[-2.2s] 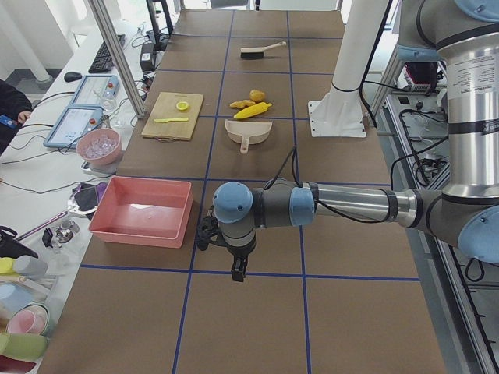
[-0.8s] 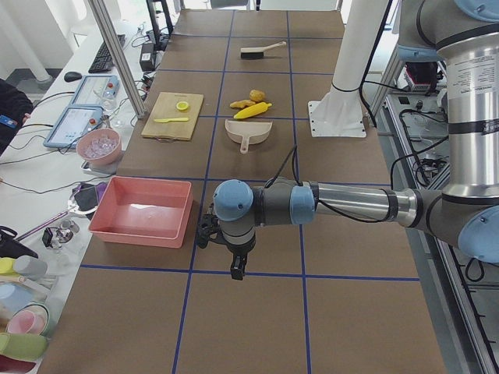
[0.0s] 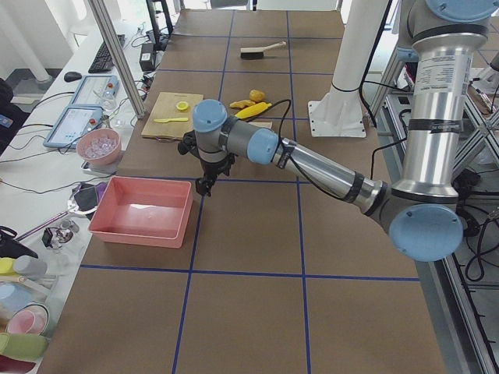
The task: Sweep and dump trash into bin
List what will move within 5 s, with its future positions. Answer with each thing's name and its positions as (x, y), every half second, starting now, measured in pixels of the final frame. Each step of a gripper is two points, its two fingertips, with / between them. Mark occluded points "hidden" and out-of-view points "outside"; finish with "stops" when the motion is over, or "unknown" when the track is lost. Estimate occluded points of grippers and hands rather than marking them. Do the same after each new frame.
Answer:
robot's left gripper: (208, 193)/(226, 175) (204, 143)/(225, 134) (216, 122)/(237, 117) (224, 111)/(245, 108) (224, 106)/(245, 106) (222, 120)/(243, 121) (230, 127)/(250, 127) (234, 130)/(254, 129) (235, 137)/(254, 136) (240, 139)/(259, 138) (240, 139)/(258, 137)
robot's right gripper: (256, 10)/(256, 5) (257, 13)/(255, 8) (255, 20)/(255, 15) (261, 31)/(260, 25) (268, 39)/(269, 32) (274, 44)/(274, 38) (277, 48)/(277, 41) (279, 49)/(279, 43) (281, 51)/(280, 46) stops

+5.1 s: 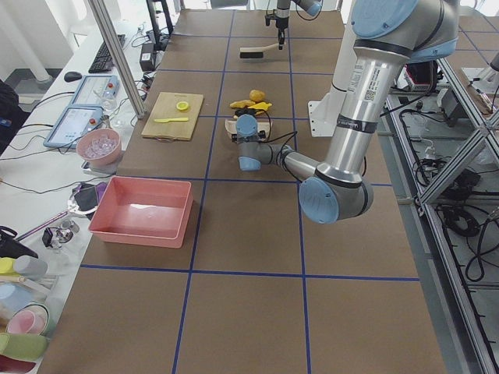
hand brush with black bristles: (258, 51) (258, 60) (258, 73) (258, 83) (259, 92) (259, 100) (259, 103) (258, 107) (251, 103) (238, 92) (238, 95)
yellow corn cob: (253, 111) (253, 111) (253, 111) (253, 112) (255, 116) (256, 119) (255, 123) (255, 127) stops
toy ginger root: (242, 104) (242, 104) (242, 104) (241, 105) (239, 109) (237, 113) (236, 116) (234, 120) stops
toy potato: (257, 96) (257, 96) (257, 96) (258, 99) (260, 104) (261, 110) (260, 114) (259, 119) stops
robot's right gripper: (281, 50)/(281, 48) (281, 58)/(281, 56) (284, 68)/(284, 66) (285, 81)/(285, 79) (287, 91)/(287, 88) (287, 97)/(287, 94) (287, 103)/(287, 100) (286, 105)/(286, 103) (279, 94)/(279, 92) (264, 85)/(264, 82) (264, 98)/(264, 95)

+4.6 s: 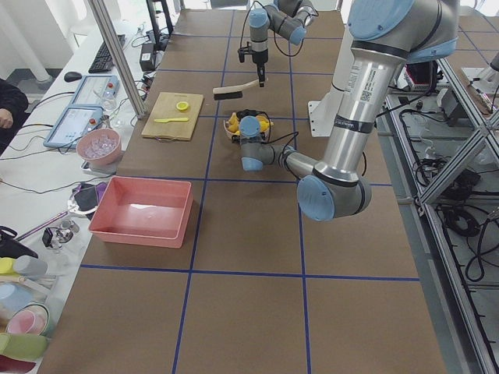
hand brush with black bristles: (235, 90) (238, 95) (241, 101) (243, 106) (231, 88) (228, 67) (235, 44) (243, 39) (249, 38) (250, 40) (252, 41)
beige dustpan: (247, 132) (247, 132) (247, 132) (247, 132) (247, 132) (246, 131) (246, 129) (241, 123) (231, 117) (208, 114) (186, 111)
yellow corn cob: (254, 129) (254, 129) (254, 129) (254, 129) (253, 129) (252, 127) (252, 125) (246, 119) (236, 114) (215, 111) (194, 108)
toy ginger root: (234, 122) (234, 124) (235, 125) (235, 126) (235, 126) (235, 124) (235, 123) (229, 117) (220, 111) (198, 111) (176, 111)
toy potato: (258, 121) (258, 121) (258, 121) (258, 121) (258, 121) (256, 120) (254, 118) (245, 111) (233, 104) (210, 99) (188, 93)
robot's left gripper: (239, 141)/(257, 139) (239, 141)/(257, 139) (239, 141)/(257, 139) (239, 140)/(257, 139) (240, 140)/(257, 139) (243, 140)/(254, 139) (245, 139)/(252, 139) (245, 133)/(251, 133) (226, 127)/(233, 127) (213, 127)/(219, 126) (201, 124)/(206, 120)
robot's right gripper: (262, 86)/(262, 83) (265, 99)/(264, 96) (271, 104)/(271, 102) (272, 103)/(272, 100) (255, 86)/(255, 83) (249, 60)/(248, 57) (258, 40)/(258, 38) (269, 35)/(269, 33) (272, 35)/(272, 34) stops

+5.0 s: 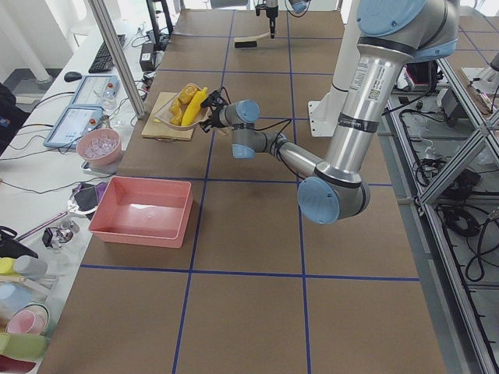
beige dustpan: (186, 111) (172, 119) (158, 128) (157, 138) (159, 149) (157, 149) (153, 140) (157, 123) (166, 112) (185, 111) (215, 117)
yellow corn cob: (194, 108) (178, 116) (162, 125) (159, 152) (160, 185) (160, 199) stops
toy ginger root: (176, 111) (160, 125) (145, 139) (152, 164) (167, 192) (173, 207) stops
toy potato: (188, 93) (168, 104) (147, 115) (150, 155) (159, 202) (163, 226) (164, 232) stops
robot's left gripper: (201, 124)/(206, 120) (180, 128)/(183, 122) (175, 144)/(176, 137) (178, 146)/(175, 139) (177, 136)/(171, 131) (177, 132)/(170, 129) (178, 127)/(173, 120) (180, 129)/(181, 121) (180, 132)/(186, 128) (188, 127)/(196, 127) (221, 132)/(228, 131)
robot's right gripper: (274, 37)/(274, 35) (274, 38)/(274, 36) (273, 38)/(273, 33) (266, 28)/(267, 23) (263, 14)/(263, 7) (265, 8)/(265, 1) stops

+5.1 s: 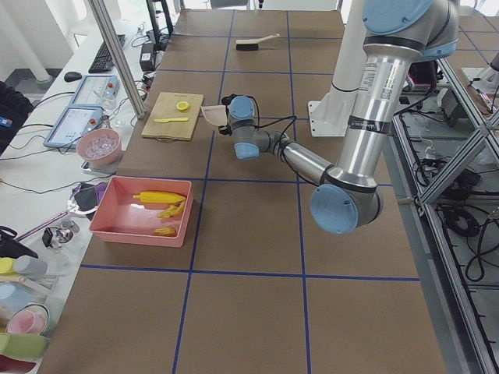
beige dustpan: (223, 118) (231, 122) (240, 126) (246, 129) stops
robot's left gripper: (230, 133)/(237, 132) (245, 139)/(251, 139) stops

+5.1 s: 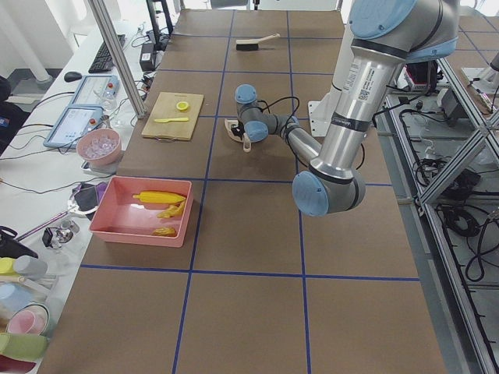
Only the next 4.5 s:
robot's left gripper: (242, 138)/(254, 138) (237, 134)/(256, 134) (212, 140)/(232, 140) (191, 154)/(210, 152) (185, 185)/(202, 173) (195, 238)/(206, 214) (211, 262)/(218, 235) (214, 267)/(220, 240) (222, 272)/(226, 244) (227, 277)/(232, 249)

